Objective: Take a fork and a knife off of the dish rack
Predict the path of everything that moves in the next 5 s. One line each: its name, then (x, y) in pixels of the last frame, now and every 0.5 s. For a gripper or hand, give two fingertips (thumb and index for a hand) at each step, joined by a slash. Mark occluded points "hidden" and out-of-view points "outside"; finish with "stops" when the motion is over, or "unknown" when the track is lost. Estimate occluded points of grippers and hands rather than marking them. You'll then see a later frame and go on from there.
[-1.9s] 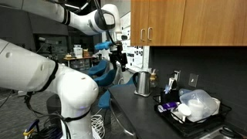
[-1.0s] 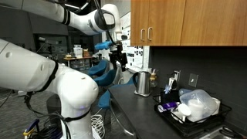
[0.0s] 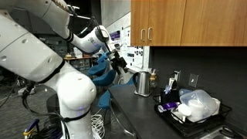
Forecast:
human hand on the right: outside outside outside (26, 84)/(30, 86) (26, 86)/(29, 89) (20, 92)/(24, 95) (10, 101)/(12, 107) outside outside outside (5, 113)/(9, 118)
human hand on the left: outside outside outside (2, 110)/(2, 114) outside (8, 114)/(5, 119) (4, 119)/(2, 122) outside outside outside (4, 126)/(2, 131)
gripper: (127, 73)/(121, 75) (138, 69)/(132, 76) (153, 65)/(146, 72) (148, 69)/(141, 73) (152, 73)/(145, 78) (156, 76)/(149, 81) (157, 76)/(150, 81) (160, 77)/(155, 82) (161, 79)/(157, 84) (161, 85)/(157, 90) (165, 83)/(161, 89)

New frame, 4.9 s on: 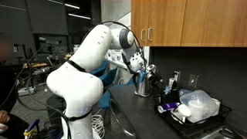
human hand on the right: (5, 113)/(9, 118) (5, 115)/(9, 120) (5, 117)/(9, 122) (5, 117)/(9, 122) (5, 116)/(9, 122) (5, 116)/(8, 121) (5, 115)/(8, 120) (4, 113)/(7, 119) (4, 111)/(6, 116) (5, 102)/(7, 106) (6, 92)/(9, 96)
gripper: (164, 84)/(160, 90) (167, 82)/(163, 88) (167, 83)/(164, 89) (169, 82)/(166, 88) (169, 84)/(168, 87) (169, 86)/(168, 86) (166, 86)/(165, 88) (166, 84)/(163, 89) (166, 83)/(163, 89) (165, 84)/(162, 89) (164, 84)/(161, 89)

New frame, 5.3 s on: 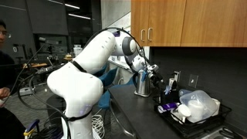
blue plastic fork: (167, 92) (167, 92) (167, 92) (166, 92) (165, 92) (165, 91) (164, 88) (163, 86) (165, 82) (167, 79) (167, 76)
silver table knife: (169, 92) (169, 92) (169, 92) (169, 92) (168, 92) (167, 92) (167, 89) (167, 87) (168, 84) (169, 81) (168, 78)
human hand on the right: (6, 89)/(10, 92) (6, 91)/(9, 95) (6, 88)/(10, 91) (6, 86)/(9, 90) outside outside (2, 77)/(5, 80) (3, 77)/(6, 79) (4, 73)/(7, 76) (4, 71)/(8, 72) (4, 70)/(7, 72)
gripper: (164, 84)/(161, 89) (167, 87)/(164, 93) (172, 85)/(170, 91) (172, 86)/(170, 89) (172, 87)/(171, 87) (171, 86)/(171, 86) (172, 81)/(172, 81) (172, 79)/(171, 79) (173, 77)/(173, 77) (175, 71)/(175, 71) (175, 67)/(175, 67)

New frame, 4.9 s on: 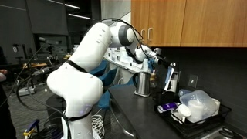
blue plastic fork: (168, 75) (162, 78) (153, 84) (151, 88) (150, 92) (146, 97) (141, 102) (139, 105) stops
silver table knife: (170, 77) (162, 80) (154, 87) (151, 91) (148, 94) (148, 98) (148, 101) (148, 104) (148, 105) stops
gripper: (176, 67)/(176, 67) (170, 70)/(170, 71) (162, 79)/(162, 79) (158, 82)/(158, 82) (150, 85)/(150, 85) (146, 90)/(145, 90) (146, 91)/(146, 91) (148, 91)/(144, 92) (149, 89)/(143, 91) (153, 85)/(147, 86) (148, 85)/(143, 86)

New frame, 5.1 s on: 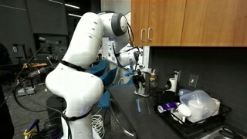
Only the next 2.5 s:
gripper: (144, 87)/(139, 88) (131, 95)/(127, 96) stops

